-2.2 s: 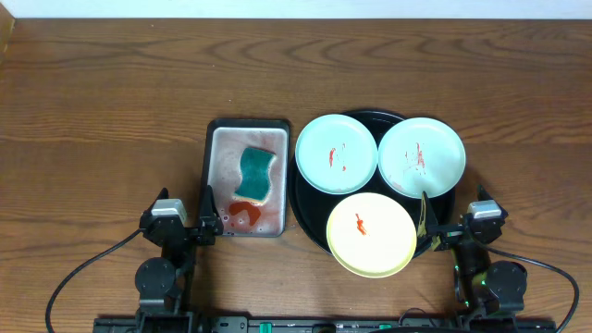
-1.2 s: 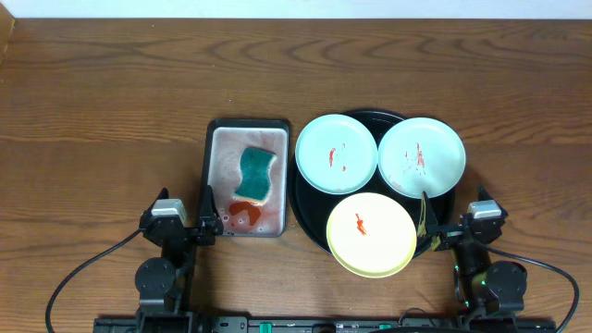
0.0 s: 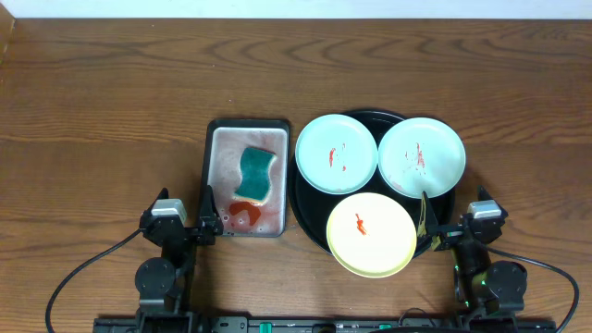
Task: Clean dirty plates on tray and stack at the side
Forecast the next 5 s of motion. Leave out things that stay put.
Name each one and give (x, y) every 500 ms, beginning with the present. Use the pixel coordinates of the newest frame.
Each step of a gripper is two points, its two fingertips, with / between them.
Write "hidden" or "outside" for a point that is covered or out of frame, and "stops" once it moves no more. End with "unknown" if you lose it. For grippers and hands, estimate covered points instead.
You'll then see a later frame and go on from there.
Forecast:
robot's left gripper: (171, 188)/(212, 188) (171, 188)/(212, 188) (174, 196)/(214, 196) (172, 202)/(213, 199) (176, 196)/(217, 193) (217, 164)/(253, 168) (246, 170)/(266, 173) (256, 172)/(258, 172) (249, 171)/(251, 171) (251, 178)/(253, 177) (251, 178)/(254, 177)
robot's right gripper: (425, 194)/(474, 187) (425, 194)/(474, 187) (425, 194)/(473, 188) (422, 200)/(469, 197) (406, 192)/(449, 190) (404, 193)/(447, 191) (404, 193)/(447, 191) (405, 193)/(447, 191) (401, 209)/(440, 209) (398, 219)/(427, 222) (398, 219)/(416, 221)

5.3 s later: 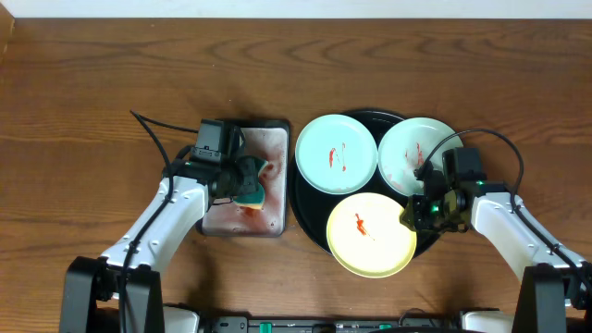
green and yellow sponge: (250, 182) (244, 163) (238, 142) (232, 124) (231, 124) (233, 125) (235, 143) (248, 184) (275, 179) (337, 195) (359, 203)
yellow plate: (371, 235) (369, 228) (368, 221) (366, 215) stops
mint green plate: (336, 154) (337, 148) (338, 142) (339, 137) stops
robot's left gripper: (252, 178)/(253, 177) (254, 165)/(255, 165) (246, 129)/(248, 129) (233, 122)/(234, 121) (231, 122)/(233, 121) (232, 122)/(234, 121) (237, 139)/(239, 139) (245, 180)/(247, 180) (269, 171)/(271, 171) (363, 197)/(364, 198) (362, 204)/(364, 205)
robot's right gripper: (401, 221)/(409, 221) (404, 211)/(404, 211) stops

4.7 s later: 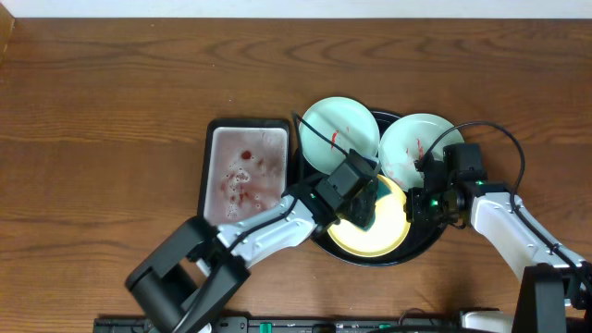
green and yellow sponge: (367, 203) (353, 203) (365, 204) (347, 199) (310, 187) (269, 177) (255, 181) stops
yellow plate: (366, 215) (366, 215) (365, 215) (365, 215) (365, 215) (365, 214) (368, 209) (382, 186) (373, 178) (369, 173) (395, 163)
robot's left gripper: (370, 203)/(372, 204) (350, 204)/(352, 204) (363, 195)/(365, 196) (352, 204)/(354, 204) (313, 185)/(315, 186) (252, 164)/(254, 164) (253, 175)/(257, 175) (244, 177)/(266, 175) stops
robot's right gripper: (406, 209)/(406, 209) (406, 209)/(406, 209) (406, 209)/(406, 209) (405, 210)/(405, 210) (403, 209)/(408, 210) (403, 214)/(403, 214) (407, 205)/(407, 205) (425, 181)/(425, 181) (410, 171)/(410, 171) (403, 164)/(403, 164) (411, 159)/(411, 159)

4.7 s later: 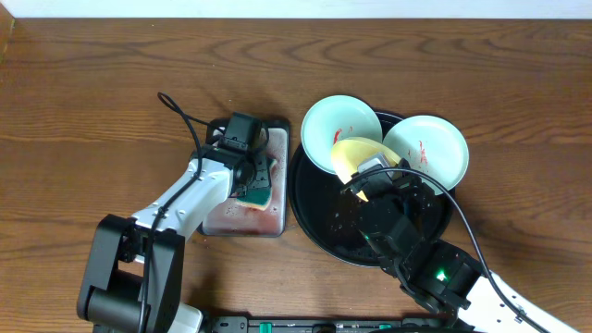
green and yellow sponge: (256, 183) (256, 183) (256, 183) (256, 183) (256, 183) (256, 183) (256, 183) (257, 183) (255, 178) (241, 163) (246, 164)
yellow plate: (369, 172) (412, 157) (488, 162) (527, 174) (521, 175) (514, 177) stops
mint green plate: (426, 155) (425, 155) (425, 155) (425, 155) (425, 155) (425, 155) (402, 177) (382, 197) stops
robot's left gripper: (244, 178)/(266, 176) (244, 178)/(266, 176) (244, 178)/(266, 176) (244, 178)/(266, 176) (244, 178)/(266, 176) (243, 179)/(266, 177) (243, 179)/(266, 177) (244, 179)/(265, 177) (259, 181)/(261, 180) (238, 154)/(240, 153) (245, 165)/(246, 165)
robot's right gripper: (403, 163)/(403, 163) (436, 155)/(436, 155) (532, 185)/(532, 185) (545, 212)/(545, 212) (501, 155)/(513, 169) (460, 162)/(470, 166) (467, 163)/(467, 163) (423, 191)/(423, 191) stops

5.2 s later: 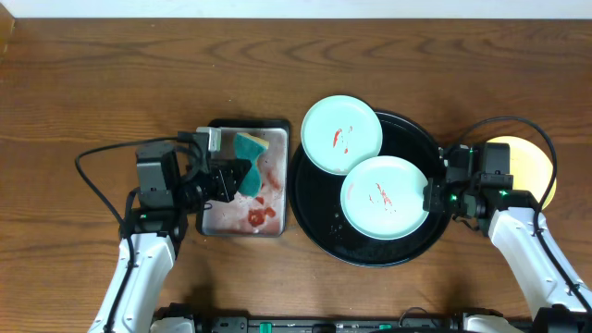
green and yellow sponge: (248, 165) (248, 158) (249, 151) (245, 150) (245, 150) (239, 179) (270, 180) (315, 189) (367, 203) (378, 206) (379, 202)
mint green plate: (385, 197) (385, 197) (385, 197) (385, 197) (385, 197) (385, 205) (383, 212) stops
robot's left gripper: (248, 163)/(250, 164) (248, 152)/(250, 153) (249, 149)/(251, 150) (244, 147)/(246, 148) (245, 147)/(247, 148) (240, 177)/(242, 177) (253, 179)/(255, 179) (320, 181)/(322, 181) (383, 200)/(385, 201) (382, 214)/(384, 215) (371, 193)/(373, 194)
robot's right gripper: (425, 191)/(425, 191) (425, 191)/(425, 191) (425, 191)/(425, 191) (425, 191)/(425, 191) (425, 191)/(425, 191) (425, 198)/(425, 198) (422, 213)/(422, 213) stops

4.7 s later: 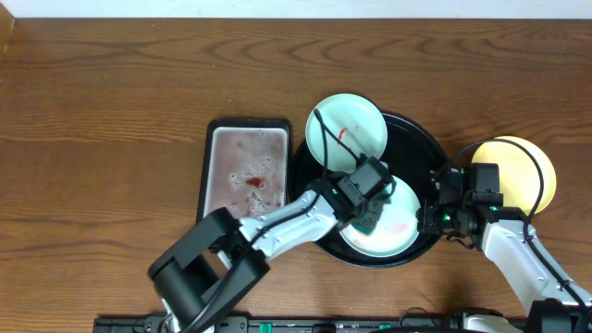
green and yellow sponge: (371, 204) (385, 201) (380, 196) (376, 194) (373, 201) (374, 197) (364, 205) (326, 189) (278, 177) (253, 177) (250, 177)
robot's left gripper: (370, 209)/(372, 210) (389, 203)/(391, 204) (376, 210)/(378, 211) (380, 195)/(383, 196) (368, 204)/(370, 205) (370, 195)/(372, 196) (366, 206)/(368, 207) (331, 183)/(334, 184) (257, 157)/(259, 157) (245, 170)/(263, 168) (237, 178)/(267, 175)

